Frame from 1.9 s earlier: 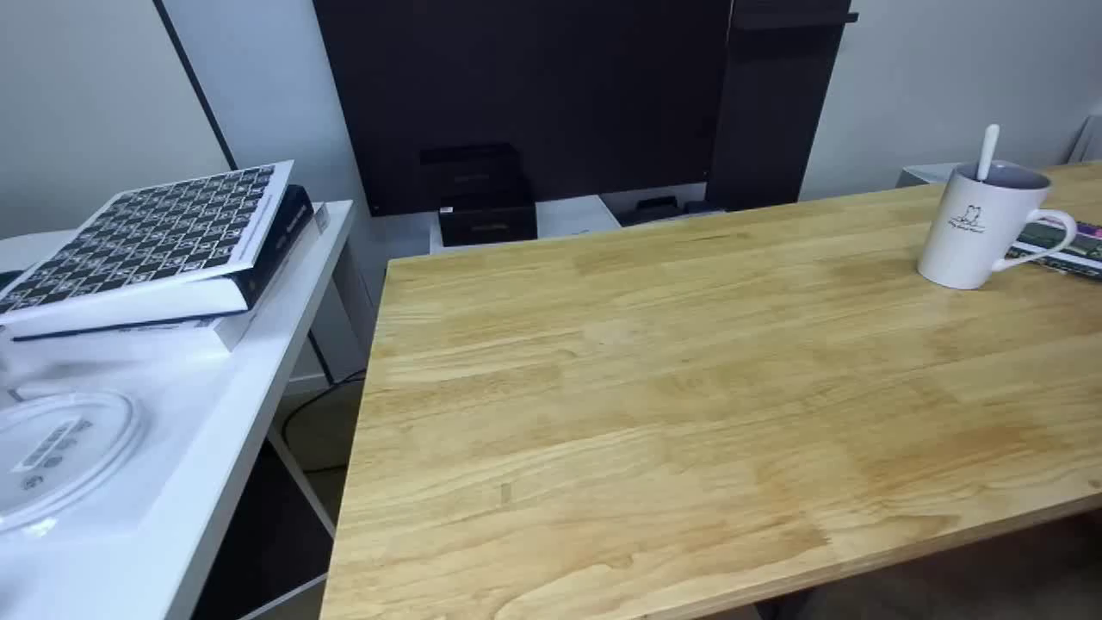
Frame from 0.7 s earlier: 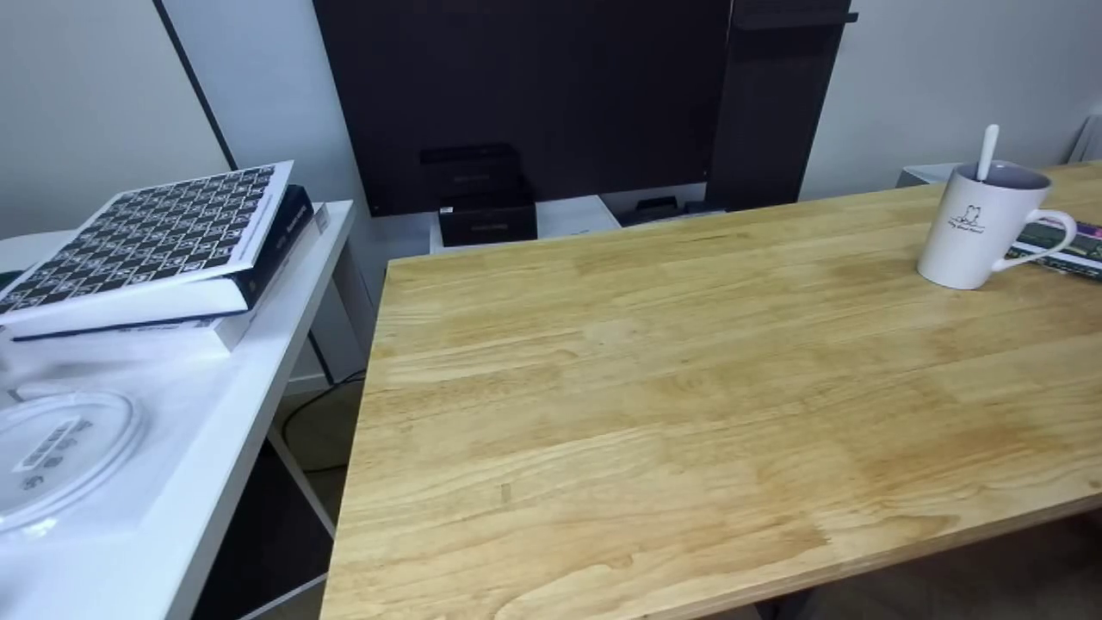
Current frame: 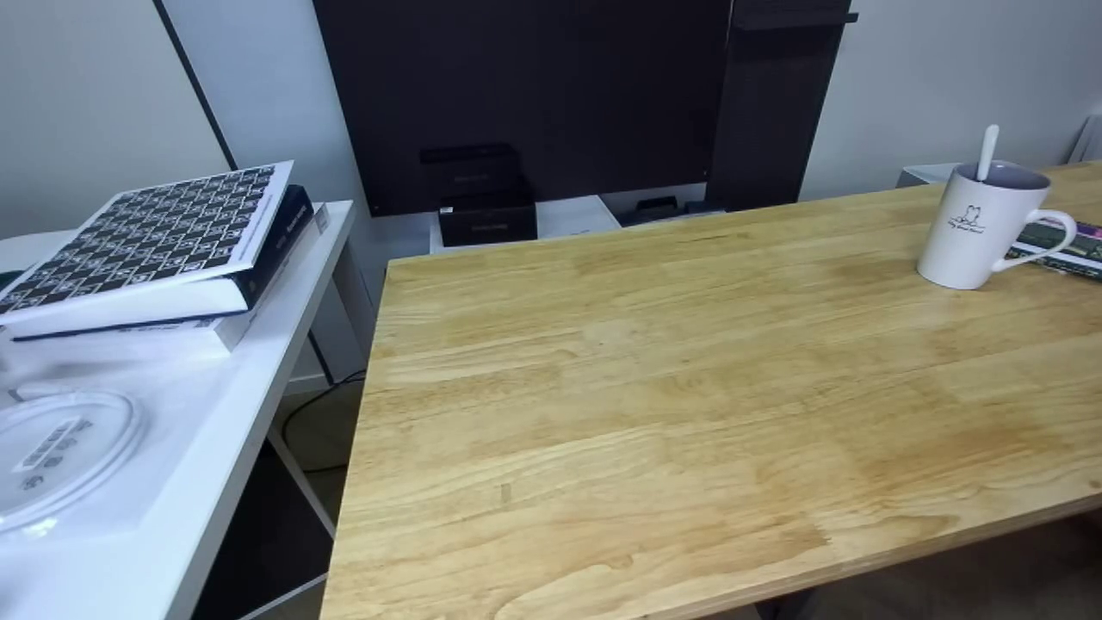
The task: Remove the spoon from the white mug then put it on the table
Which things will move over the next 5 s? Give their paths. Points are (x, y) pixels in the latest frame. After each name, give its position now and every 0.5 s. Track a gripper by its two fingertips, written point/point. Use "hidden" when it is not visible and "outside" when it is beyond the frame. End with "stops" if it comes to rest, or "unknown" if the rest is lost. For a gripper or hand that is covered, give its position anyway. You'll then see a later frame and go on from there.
gripper: outside outside outside outside outside outside (1077, 2)/outside (1061, 50)/(1021, 26) (1057, 81)/(1019, 59) (1044, 110)/(1007, 92) (1024, 128)/(988, 113)

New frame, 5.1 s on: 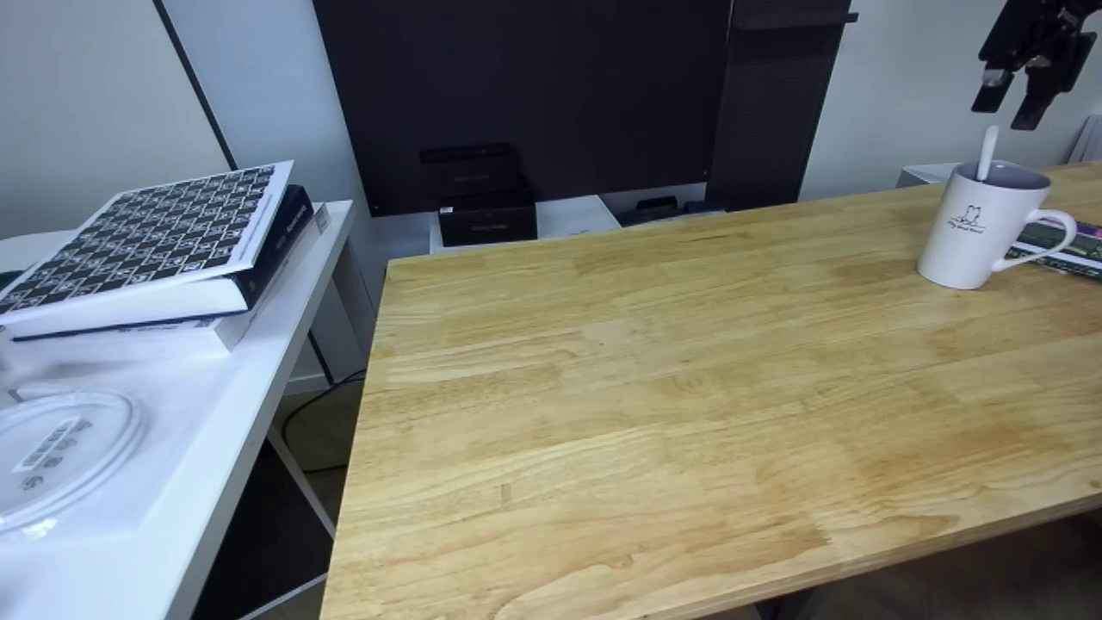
white-handled spoon: (975, 196) (975, 196) (975, 196) (970, 191) (966, 185) (962, 172) (959, 120) (951, 64) (931, 48) (904, 123) (896, 209)
gripper: (1019, 130)/(984, 115) (1009, 139)/(974, 125) (1009, 147)/(975, 135) (998, 157)/(981, 152) (986, 155)/(981, 154) (961, 129)/(956, 128) (958, 76)/(952, 75) outside outside (895, 66)/(891, 61) (886, 167)/(882, 163)

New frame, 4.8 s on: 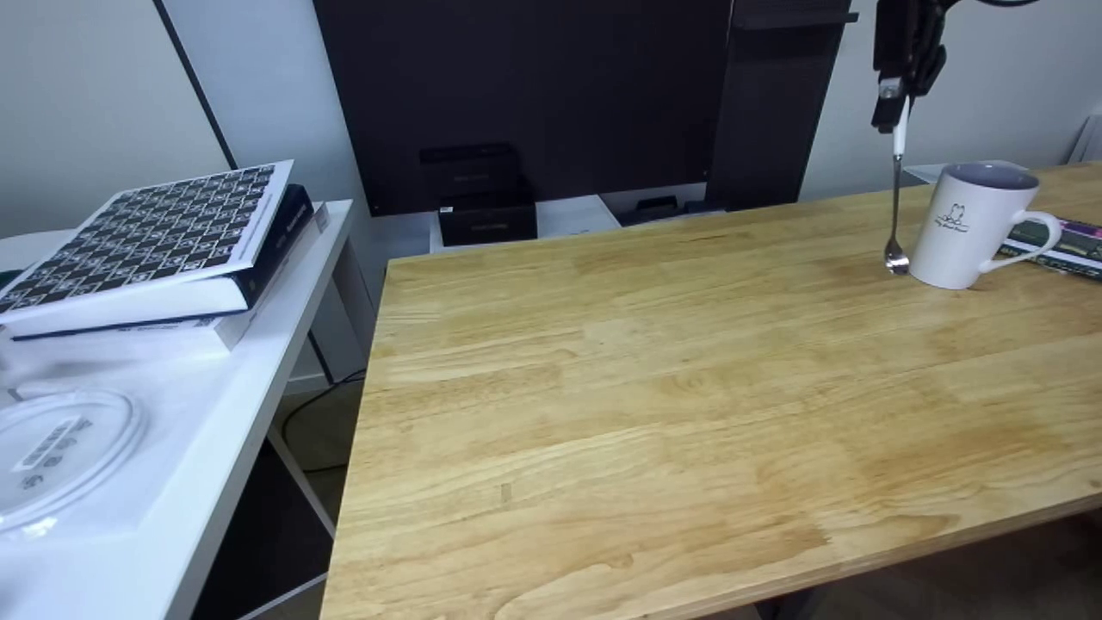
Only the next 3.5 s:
white-handled spoon: (897, 184) (895, 246) (894, 307) (900, 309) (907, 302) (901, 310) stops
gripper: (888, 133)/(884, 128) (883, 204)/(879, 200) (876, 252)/(872, 250) (848, 265)/(845, 265) (830, 266)/(825, 268) (840, 264)/(825, 271) (836, 206)/(802, 219) (871, 86)/(812, 102)

